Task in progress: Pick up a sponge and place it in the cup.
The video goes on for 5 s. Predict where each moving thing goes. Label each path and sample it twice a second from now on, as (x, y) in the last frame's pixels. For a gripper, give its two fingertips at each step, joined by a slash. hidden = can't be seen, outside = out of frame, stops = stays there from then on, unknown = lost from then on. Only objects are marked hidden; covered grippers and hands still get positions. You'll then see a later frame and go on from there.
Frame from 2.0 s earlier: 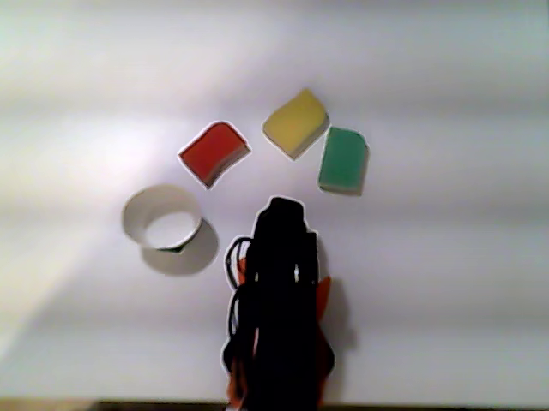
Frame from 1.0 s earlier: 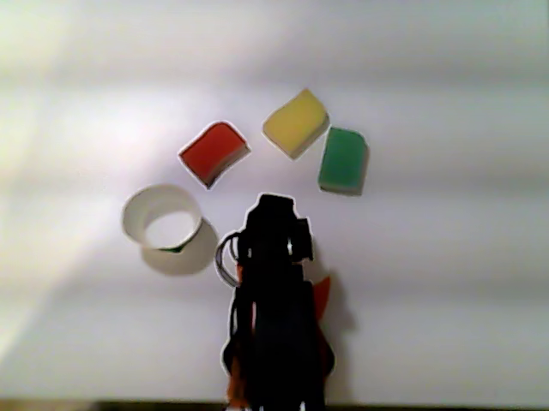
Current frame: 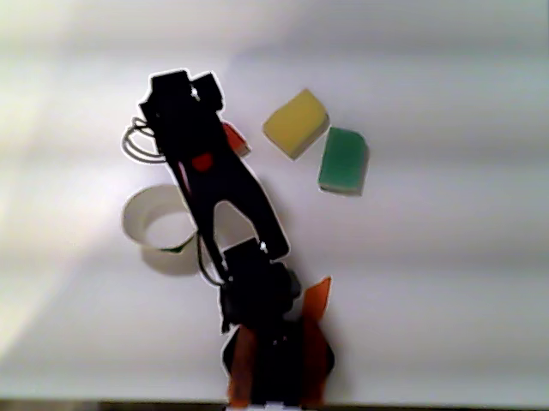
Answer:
red sponge: (214, 154) (214, 154) (214, 152) (214, 150) (214, 148) (212, 147) (193, 133) (170, 135) (159, 176) (150, 205) (153, 218)
black robot gripper: (204, 154)/(189, 122) (221, 167)/(202, 124) (221, 164)/(204, 130) (221, 162)/(207, 135) (220, 159)/(208, 138) (217, 157)/(206, 136) (198, 143)/(189, 121) (176, 145)/(167, 124) (166, 186)/(156, 165) (157, 214)/(145, 195) (160, 226)/(147, 200)

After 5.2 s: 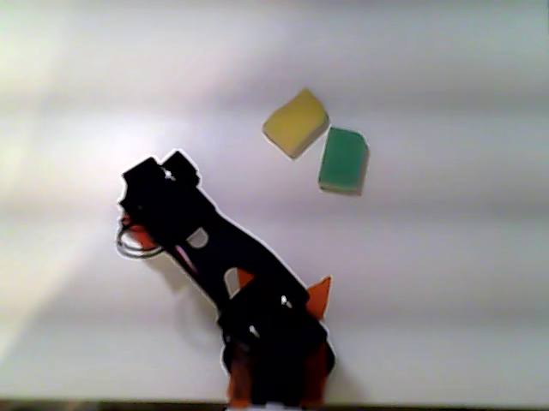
black robot gripper: (165, 228)/(151, 197) (167, 225)/(154, 193) (208, 192)/(199, 162) (257, 204)/(255, 187) (283, 211)/(283, 202) (287, 216)/(287, 207) stops

